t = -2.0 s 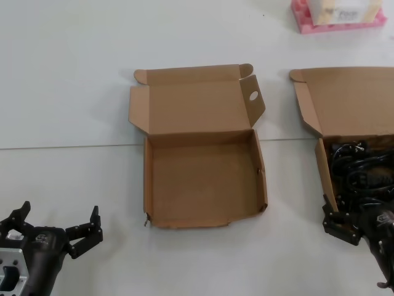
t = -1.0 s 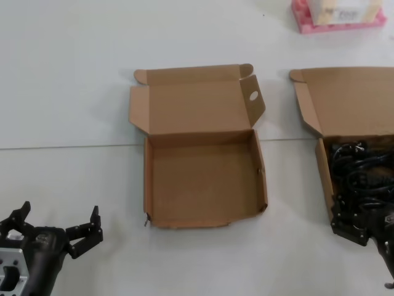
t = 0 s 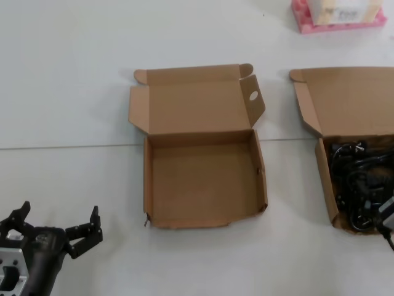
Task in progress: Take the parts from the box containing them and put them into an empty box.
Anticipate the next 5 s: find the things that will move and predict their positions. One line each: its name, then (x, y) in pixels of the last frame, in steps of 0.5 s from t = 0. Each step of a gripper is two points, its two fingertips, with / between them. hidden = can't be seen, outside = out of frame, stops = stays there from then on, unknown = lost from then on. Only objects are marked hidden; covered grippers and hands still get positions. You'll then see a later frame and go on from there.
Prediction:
bundled black power cable: (385, 183) (387, 183) (388, 181) (387, 179) (386, 178) (384, 176) (383, 173) (388, 173) (362, 175) (295, 172) (228, 170)
right gripper: (360, 186)/(393, 157) (369, 193)/(393, 162) (373, 193)/(393, 167) (378, 185)/(388, 173) (379, 183)/(386, 174) (377, 181)/(384, 172) (376, 178)/(383, 169) (382, 178)/(389, 168) (357, 179)/(364, 170) (289, 176)/(296, 165) (221, 172)/(228, 161)

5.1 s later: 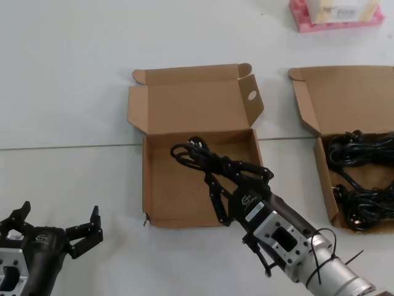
right gripper: (207, 171)/(215, 160) (212, 180)/(234, 156) (217, 189)/(252, 152) (222, 197)/(271, 147) (248, 194)/(305, 156) (274, 178)/(337, 168) (306, 177)/(366, 181) (330, 179)/(389, 184) (334, 179)/(393, 184) stops

